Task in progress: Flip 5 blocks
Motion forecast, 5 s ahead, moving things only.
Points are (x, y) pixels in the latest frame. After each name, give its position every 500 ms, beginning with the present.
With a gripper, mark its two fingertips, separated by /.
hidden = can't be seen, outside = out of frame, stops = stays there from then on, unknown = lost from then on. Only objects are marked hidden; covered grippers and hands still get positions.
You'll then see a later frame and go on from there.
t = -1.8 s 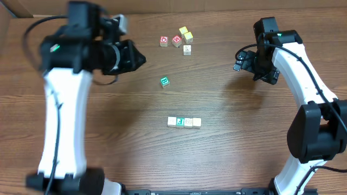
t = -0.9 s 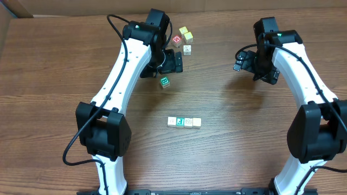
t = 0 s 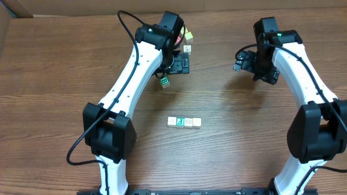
robot's left gripper: (157, 73)/(184, 70) (158, 68)/(185, 64) (162, 71)/(185, 69) (160, 75)/(180, 74) (161, 82)/(174, 81) (161, 82)/(171, 81) (161, 83)/(171, 81) (162, 82)/(170, 80) (161, 85)/(167, 84) (160, 83)/(169, 81) (157, 81)/(164, 80)

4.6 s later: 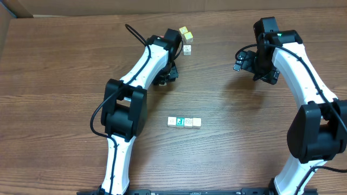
green B block: (162, 81) (160, 81) (158, 80) (158, 92) (164, 101) (165, 112) (158, 118) (154, 119) (158, 126) (166, 131) (166, 131)
robot's left gripper: (159, 83)/(167, 81) (158, 81)/(164, 80) (157, 80)/(162, 80) (152, 88)/(159, 88) (166, 102)/(171, 102) (160, 112)/(165, 112) (155, 117)/(160, 117) (152, 116)/(158, 115) (147, 122)/(164, 121) (151, 116)/(151, 116) (166, 133)/(166, 133)

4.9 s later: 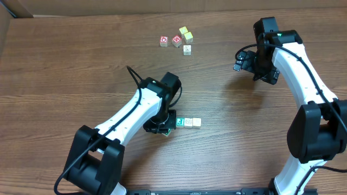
green B block: (166, 131) hidden hidden hidden hidden hidden hidden hidden hidden (164, 123) (164, 122)
robot's left gripper: (163, 133)/(163, 133) (176, 136)/(176, 136) (171, 136)/(171, 136) (167, 137)/(167, 137) (168, 127)/(168, 127) (166, 133)/(166, 133) (166, 130)/(166, 130) (166, 129)/(166, 129) (156, 123)/(156, 123) (155, 126)/(155, 126) (157, 124)/(157, 124)

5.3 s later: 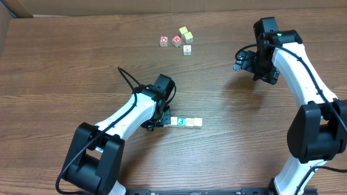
robot's left gripper: (157, 123)/(158, 123) (158, 122)/(158, 122) (156, 124)/(156, 124) (153, 115)/(153, 115) (150, 117)/(150, 117) (144, 114)/(144, 114) (145, 115)/(145, 115) (148, 119)/(148, 119) (149, 118)/(149, 118) (153, 121)/(153, 121) (155, 120)/(155, 120)
robot's right gripper: (238, 69)/(262, 79) (238, 69)/(262, 79) (238, 69)/(262, 79) (238, 69)/(262, 79) (241, 88)/(241, 88) (241, 94)/(241, 94) (219, 116)/(219, 116) (219, 116)/(219, 116) (211, 125)/(211, 125) (210, 124)/(210, 124) (205, 125)/(205, 125)

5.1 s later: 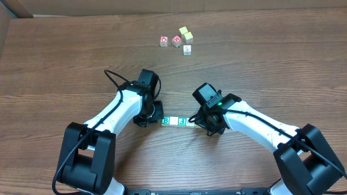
green B block: (165, 121) (163, 121) (163, 121) (163, 121) (162, 121) (162, 121) (162, 121) (162, 120) (162, 115) stops
robot's left gripper: (155, 120)/(155, 120) (155, 120)/(155, 120) (153, 122)/(153, 122) (155, 121)/(155, 121) (155, 120)/(155, 120) (154, 122)/(154, 122) (154, 126)/(154, 126) (155, 125)/(155, 125) (156, 121)/(156, 121) (154, 121)/(154, 121) (153, 107)/(153, 107)

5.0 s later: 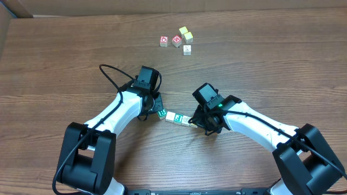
robot's left gripper: (153, 107)/(153, 107) (154, 112)/(154, 112) (152, 109)/(152, 109) (153, 106)/(154, 106) (155, 113)/(155, 113) (156, 107)/(156, 107) (159, 100)/(159, 100) (161, 102)/(161, 101) (162, 105)/(162, 105) (164, 106)/(164, 106) (165, 107)/(165, 107)

